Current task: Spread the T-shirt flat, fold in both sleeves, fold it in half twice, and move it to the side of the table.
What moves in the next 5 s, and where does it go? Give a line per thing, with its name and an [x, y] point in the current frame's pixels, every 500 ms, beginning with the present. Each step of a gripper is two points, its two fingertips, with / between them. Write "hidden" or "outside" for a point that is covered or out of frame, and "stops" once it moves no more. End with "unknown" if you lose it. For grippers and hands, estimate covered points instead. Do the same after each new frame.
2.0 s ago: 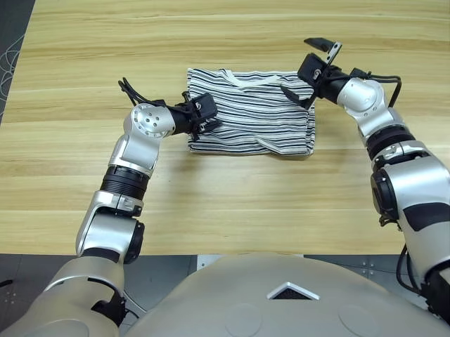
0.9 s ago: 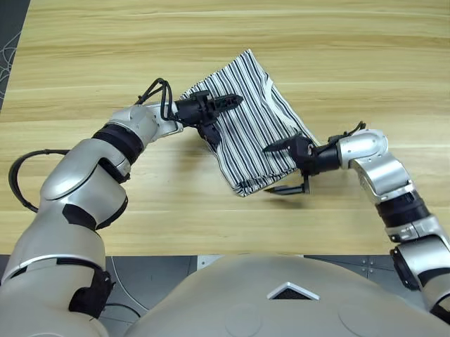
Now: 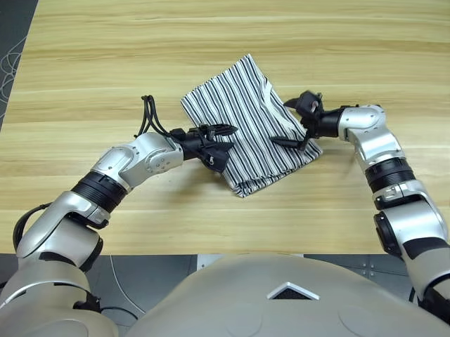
black and white striped T-shirt: [250, 126] [258, 147] [261, 159] [261, 157] [261, 157] [261, 157] [261, 157] [261, 157] [261, 156] [261, 161] [262, 174]
left gripper: [238, 129]/[234, 145] [247, 140]/[241, 151] [252, 126]/[249, 142] [233, 99]/[235, 124] [163, 113]/[162, 138] [203, 175]/[196, 190] [222, 179]/[215, 194] [221, 183]/[216, 194] [219, 190]/[216, 194] [220, 195]/[217, 200] [221, 207]/[218, 212]
right gripper: [283, 105]/[269, 138] [278, 140]/[274, 178] [287, 150]/[289, 191] [309, 130]/[310, 176] [313, 158]/[315, 198] [283, 189]/[293, 209] [273, 188]/[281, 209] [271, 196]/[278, 208] [273, 202]/[277, 207] [276, 203]/[282, 208] [286, 210]/[294, 215]

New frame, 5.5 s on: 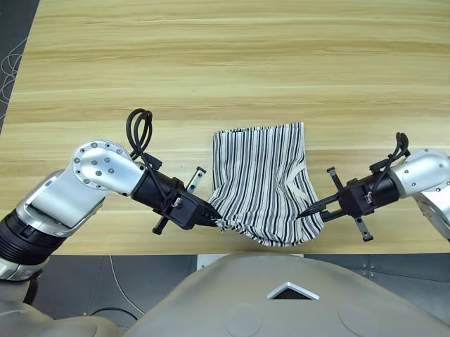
black and white striped T-shirt: [264, 187] [262, 174] [260, 161] [259, 155] [259, 154] [259, 154] [259, 154] [397, 131] [446, 136] stops
left gripper: [222, 218]/[219, 225] [225, 183]/[223, 191] [227, 147]/[226, 156] [214, 121]/[215, 136] [213, 111]/[216, 129] [217, 104]/[221, 125] [220, 97]/[225, 120] [197, 53]/[212, 78] [155, 13]/[179, 28] [148, 12]/[177, 17] [146, 22]/[179, 22]
right gripper: [297, 217]/[306, 223] [292, 179]/[298, 186] [288, 141]/[291, 150] [293, 116]/[291, 132] [282, 115]/[277, 135] [266, 119]/[259, 143] [249, 123]/[242, 151] [390, 113]/[392, 127] outside [391, 36]/[374, 54] [324, 64]/[295, 80]

